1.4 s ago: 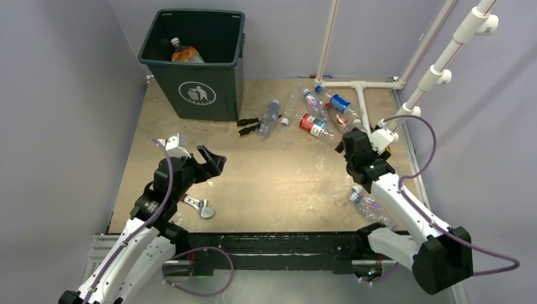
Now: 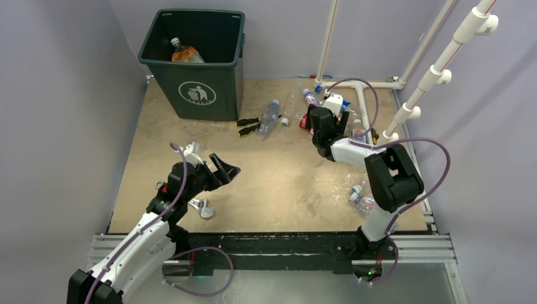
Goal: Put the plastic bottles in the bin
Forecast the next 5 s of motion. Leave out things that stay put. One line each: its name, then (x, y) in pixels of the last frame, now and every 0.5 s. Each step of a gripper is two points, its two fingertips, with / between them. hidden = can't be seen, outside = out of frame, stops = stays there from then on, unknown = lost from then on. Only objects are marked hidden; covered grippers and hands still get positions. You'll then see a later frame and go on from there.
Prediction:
clear bottle with red label and red cap: (320, 130) (318, 130) (312, 133) (304, 137) (297, 132) (284, 126) (269, 126) (259, 126) (252, 127) (257, 118) (266, 104)
robot's left gripper: (222, 175)/(239, 169) (223, 175)/(239, 169) (223, 173)/(238, 168) (222, 175)/(238, 169) (221, 174)/(237, 169) (240, 152)/(247, 159) (246, 151)/(247, 167) (254, 160)/(252, 176) (260, 165)/(257, 179) (259, 166)/(257, 174) (259, 166)/(258, 172)
robot's right gripper: (314, 119)/(337, 123) (300, 121)/(322, 120) (298, 136)/(319, 135) (293, 138)/(311, 138) (291, 140)/(305, 140) (264, 132)/(274, 126) (261, 133)/(265, 127) (251, 135)/(251, 127) (245, 138)/(243, 130) (244, 139)/(242, 131) (244, 144)/(242, 131)

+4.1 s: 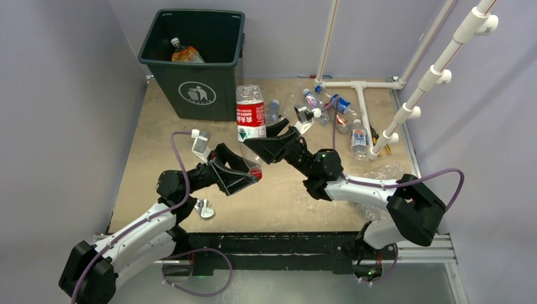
clear bottle with red label and red cap: (251, 128) (260, 114) (268, 101) (273, 93) (265, 107) (262, 122) (259, 137) (251, 134) (251, 137) (254, 142) (254, 146)
robot's left gripper: (259, 165)/(257, 177) (259, 167)/(258, 173) (259, 164)/(259, 170) (234, 113)/(242, 119) (235, 129)/(242, 137) (242, 161)/(247, 167) (230, 151)/(238, 155) (225, 146)/(233, 149) (222, 151)/(229, 155) (227, 155)/(234, 159) (225, 157)/(233, 161)
robot's right gripper: (245, 139)/(243, 131) (244, 139)/(242, 131) (246, 146)/(246, 132) (312, 139)/(328, 123) (312, 135)/(336, 119) (294, 151)/(314, 124) (274, 162)/(291, 134) (259, 166)/(275, 138) (248, 160)/(260, 136) (240, 155)/(248, 134) (240, 147)/(244, 136)

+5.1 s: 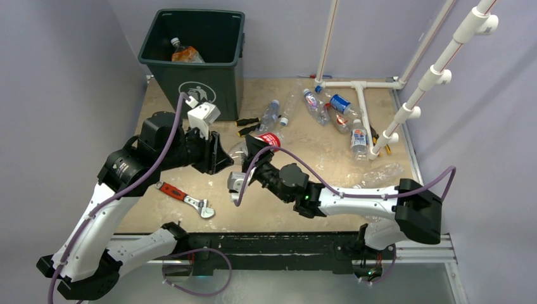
clear bottle with red label and red cap: (254, 148) (255, 153) (257, 165) (258, 176) (254, 184) (249, 185) (246, 185) (244, 186) (241, 186) (235, 177) (227, 143)
robot's left gripper: (226, 156)/(233, 160) (189, 126)/(212, 139) (186, 124)/(208, 137) (203, 128)/(223, 142) (237, 133)/(249, 154) (247, 144)/(254, 160) (248, 148)/(255, 164) (250, 155)/(253, 162) (239, 150)/(244, 156) (234, 145)/(240, 150) (216, 122)/(225, 126)
robot's right gripper: (241, 147)/(244, 136) (241, 149)/(247, 137) (243, 166)/(252, 153) (242, 178)/(249, 164) (237, 187)/(243, 174) (232, 188)/(237, 175) (228, 187)/(234, 174) (226, 188)/(231, 174) (227, 195)/(236, 168) (234, 197)/(243, 170) (245, 199)/(252, 169)

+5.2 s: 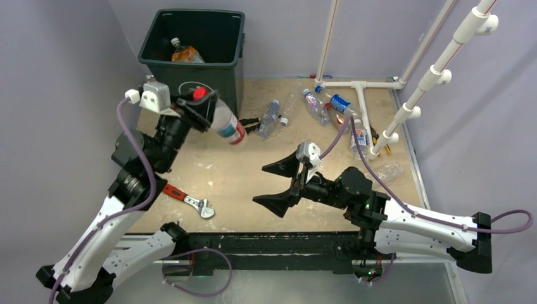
clear bottle with red label and red cap: (223, 118) (232, 33) hidden hidden hidden hidden hidden hidden hidden hidden hidden
clear unlabelled bottle with white and blue cap: (290, 106) (290, 106) (290, 106) (290, 106) (290, 106) (290, 106) (290, 106) (290, 106) (290, 105) (283, 108) (277, 112)
robot's left gripper: (208, 86)/(218, 90) (209, 3)/(223, 3) outside (174, 29)/(198, 15) (154, 34)/(177, 14) (193, 140)/(213, 128) (203, 169)/(220, 159) (204, 172)/(221, 162) (204, 172)/(222, 162) (203, 172)/(221, 162) (201, 163)/(218, 153)
robot's right gripper: (253, 197)/(261, 168) (256, 212)/(265, 188) (265, 217)/(272, 191) (267, 210)/(277, 187) (262, 183)/(281, 172) (269, 147)/(291, 151) (273, 119)/(292, 127) (281, 113)/(297, 122) (282, 109)/(298, 117) (286, 112)/(294, 115) (279, 126)/(289, 127)

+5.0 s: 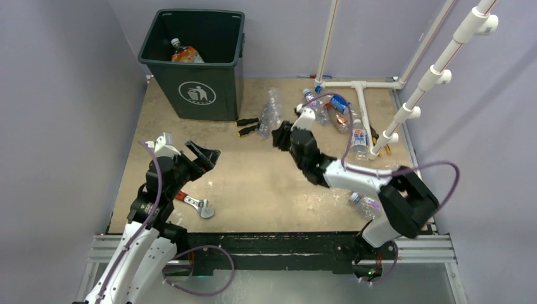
clear unlabelled bottle with white and blue cap: (276, 113) (269, 138) (262, 163) (255, 188) (249, 188) (251, 189) (252, 191) (255, 187) (261, 184) (268, 183) (270, 184)
robot's left gripper: (201, 162)/(218, 151) (217, 137)/(229, 138) (218, 130)/(229, 147) (226, 130)/(233, 159) (228, 140)/(235, 168) (231, 141)/(239, 167) (233, 148)/(242, 167) (230, 153)/(241, 172) (242, 158)/(251, 181) (256, 149)/(263, 177) (264, 165)/(265, 195)
robot's right gripper: (274, 131)/(284, 132) (270, 173)/(276, 165) (275, 196)/(277, 185) (273, 205)/(275, 193) (268, 201)/(269, 190) (266, 198)/(270, 188) (270, 202)/(274, 193) (271, 196)/(275, 187) (276, 194)/(281, 184) (284, 194)/(289, 183) (285, 195)/(290, 184)

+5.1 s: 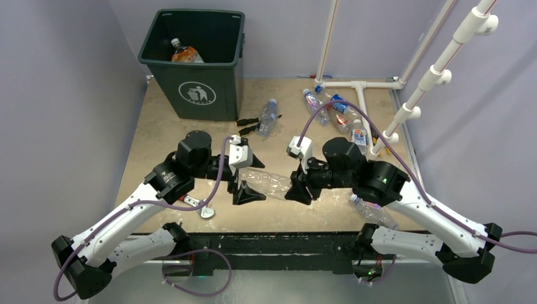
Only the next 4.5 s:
clear unlabelled bottle with white and blue cap: (270, 184) (272, 181) (274, 177) (275, 174) (265, 158) (254, 142) (251, 139) (251, 140) (250, 140) (266, 143)
robot's left gripper: (266, 167)/(266, 197) (267, 170)/(268, 193) (267, 168)/(268, 190) (268, 162)/(272, 185) (257, 148)/(266, 168) (245, 135)/(253, 153) (248, 138)/(249, 156) (252, 140)/(252, 158) (255, 142)/(254, 159) (239, 137)/(245, 161)
robot's right gripper: (285, 195)/(290, 184) (286, 193)/(291, 182) (286, 190)/(291, 178) (267, 187)/(272, 160) (296, 168)/(307, 136) (296, 159)/(307, 132) (274, 157)/(279, 128) (256, 149)/(259, 121) (245, 142)/(246, 127) (267, 146)/(270, 132)

